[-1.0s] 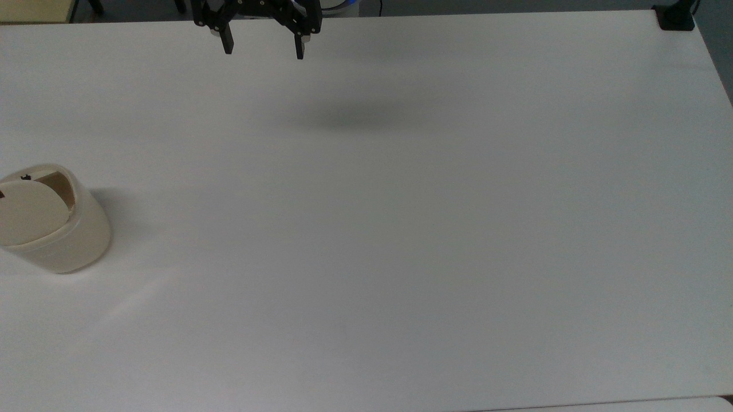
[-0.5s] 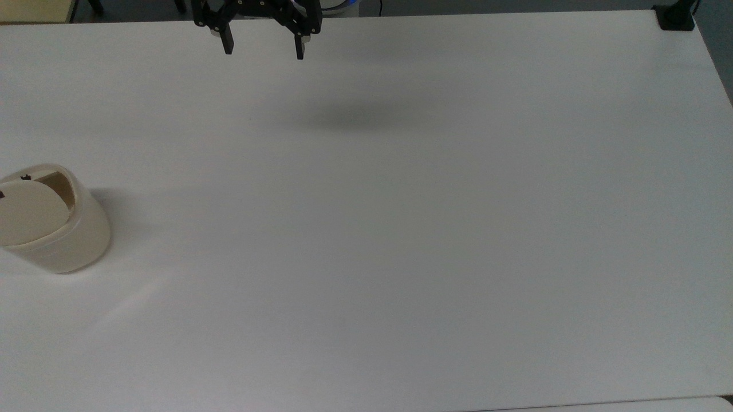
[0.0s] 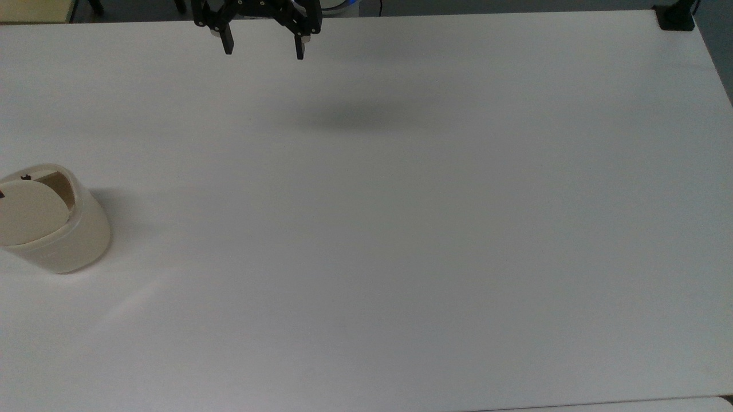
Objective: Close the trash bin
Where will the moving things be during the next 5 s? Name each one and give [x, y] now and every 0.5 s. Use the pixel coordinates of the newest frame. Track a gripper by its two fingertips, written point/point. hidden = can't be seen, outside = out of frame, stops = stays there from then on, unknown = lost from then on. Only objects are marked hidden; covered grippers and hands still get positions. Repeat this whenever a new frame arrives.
gripper: [234, 50]/[299, 55] [232, 49]/[297, 55] [233, 51]/[295, 66] [214, 103]/[264, 131] [121, 155]/[147, 187] [37, 184]/[37, 186] [8, 190]/[8, 190] [13, 198]/[12, 199] outside stops

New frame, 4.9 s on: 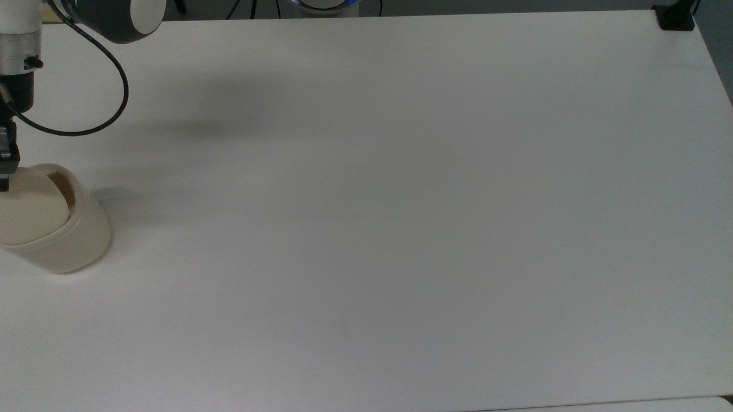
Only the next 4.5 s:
gripper: outside outside [17, 176]/[17, 176] [25, 178]/[25, 179] [19, 185]/[19, 185] [19, 185]/[19, 185] [28, 154]/[28, 155] [146, 74]/[164, 87] [248, 26]/[307, 47] [251, 24]/[318, 29]

